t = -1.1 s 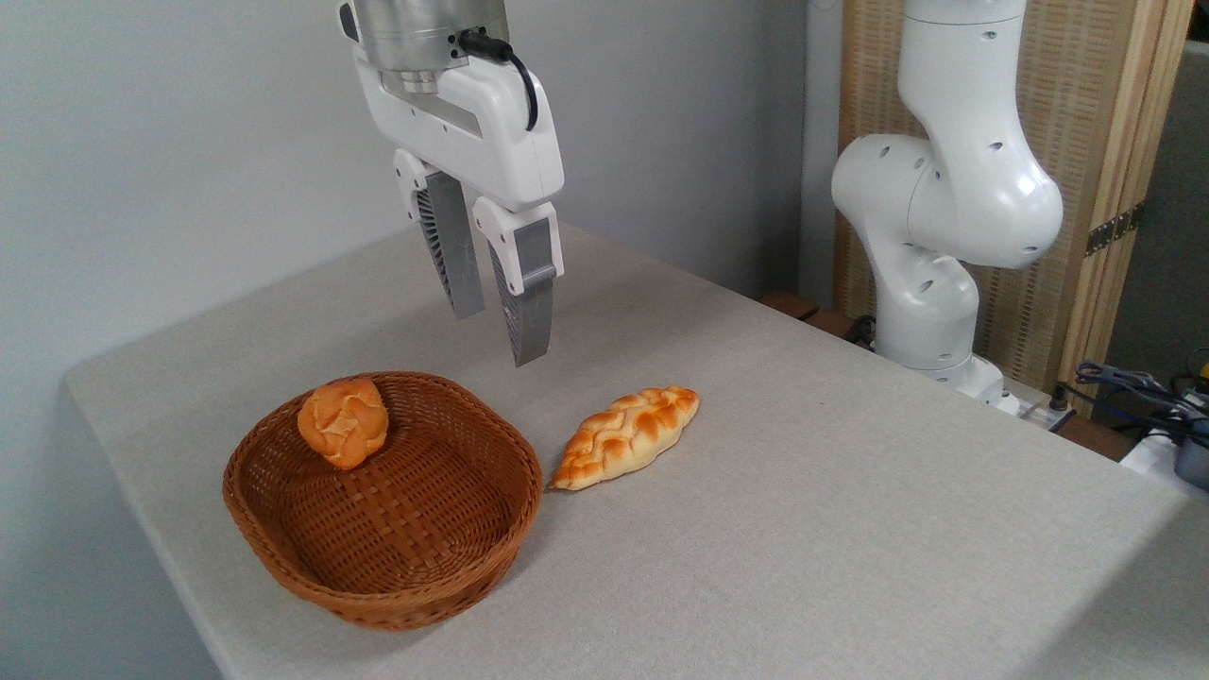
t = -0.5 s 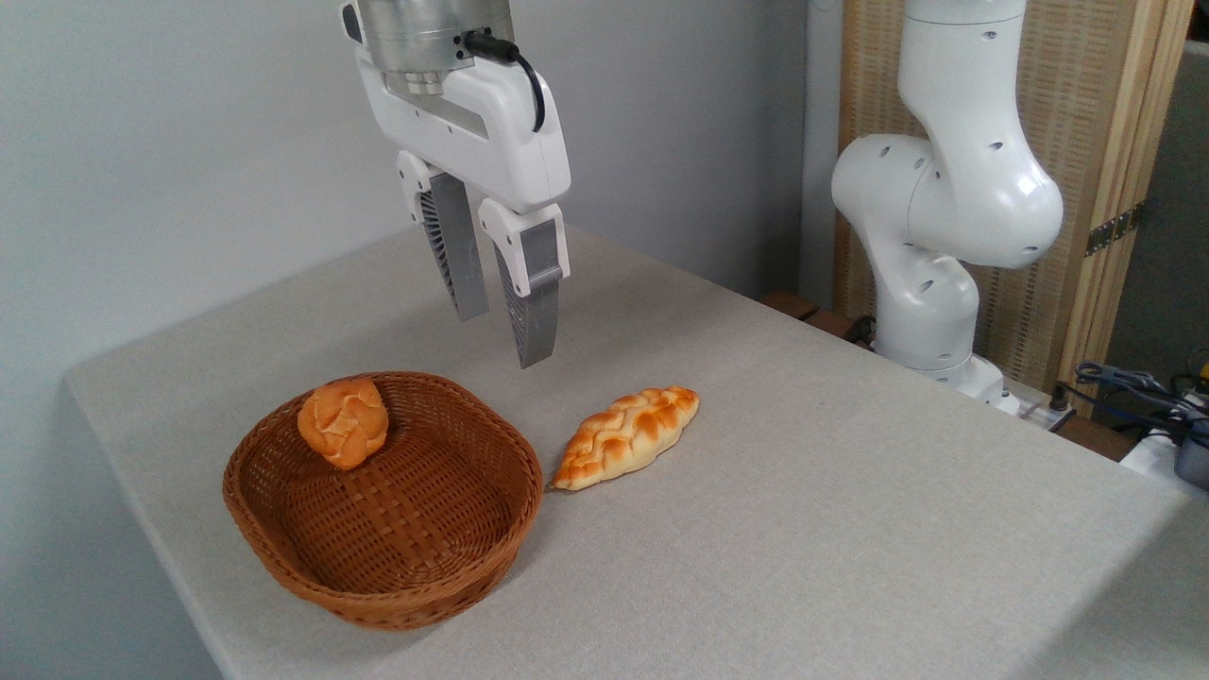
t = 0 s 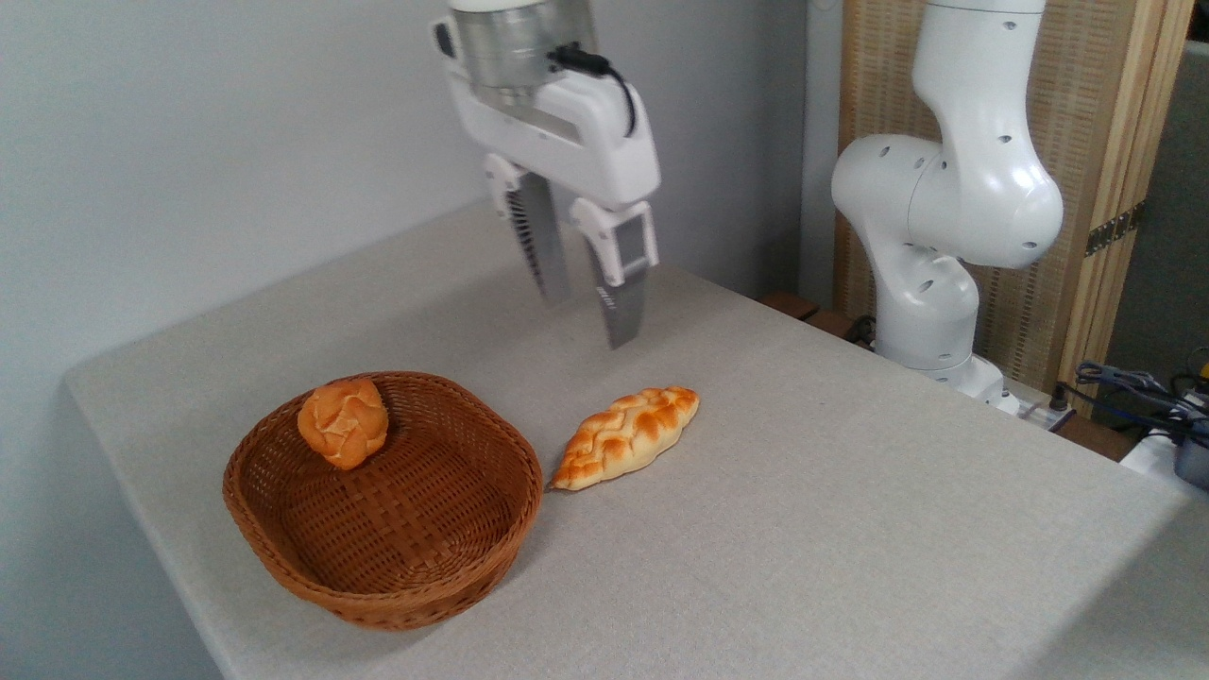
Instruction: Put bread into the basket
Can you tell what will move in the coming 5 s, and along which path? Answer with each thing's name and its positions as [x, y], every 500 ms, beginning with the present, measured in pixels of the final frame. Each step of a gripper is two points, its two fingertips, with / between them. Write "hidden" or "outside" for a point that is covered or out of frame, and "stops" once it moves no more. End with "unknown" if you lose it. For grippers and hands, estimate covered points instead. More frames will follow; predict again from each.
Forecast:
long braided bread: [625, 436] [625, 436] [625, 436] [625, 436] [625, 436] [625, 435] [588, 393] [541, 364] [491, 430] [441, 495] [431, 508]
robot gripper: [557, 300]/[622, 344] [577, 333]/[634, 376] [596, 366]/[646, 409] [613, 395]/[655, 436] [615, 407]/[651, 444] [622, 414]/[651, 443] [589, 372]/[611, 396] [545, 336]/[559, 359] [490, 375]/[503, 408] [436, 413]/[448, 457] [439, 373]/[481, 408]

